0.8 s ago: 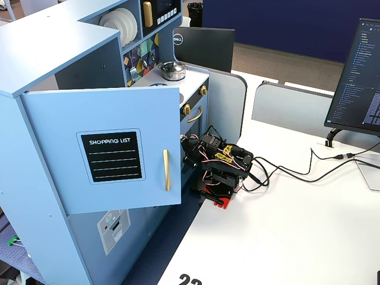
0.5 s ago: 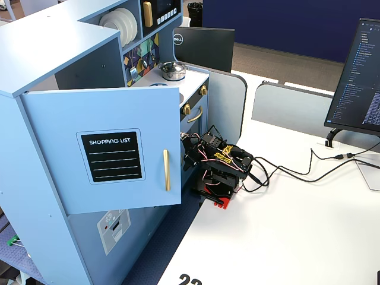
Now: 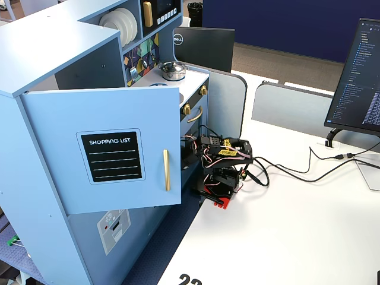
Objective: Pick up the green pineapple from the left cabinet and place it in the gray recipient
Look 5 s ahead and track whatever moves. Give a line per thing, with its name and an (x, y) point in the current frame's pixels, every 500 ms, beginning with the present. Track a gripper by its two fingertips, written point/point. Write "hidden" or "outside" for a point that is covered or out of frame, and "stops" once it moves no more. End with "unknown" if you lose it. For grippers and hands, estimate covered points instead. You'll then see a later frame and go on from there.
green toy pineapple: hidden hidden hidden hidden hidden hidden hidden (167, 91) (147, 89) hidden hidden
black robot gripper: (166, 167)/(170, 172) (148, 157)/(151, 164) (132, 150)/(137, 163) (125, 151)/(129, 162) (119, 153)/(122, 161) (124, 146)/(126, 153) (137, 133)/(138, 141) (162, 100)/(159, 106) (150, 90)/(145, 95) (155, 98)/(151, 104) (168, 107)/(163, 116)

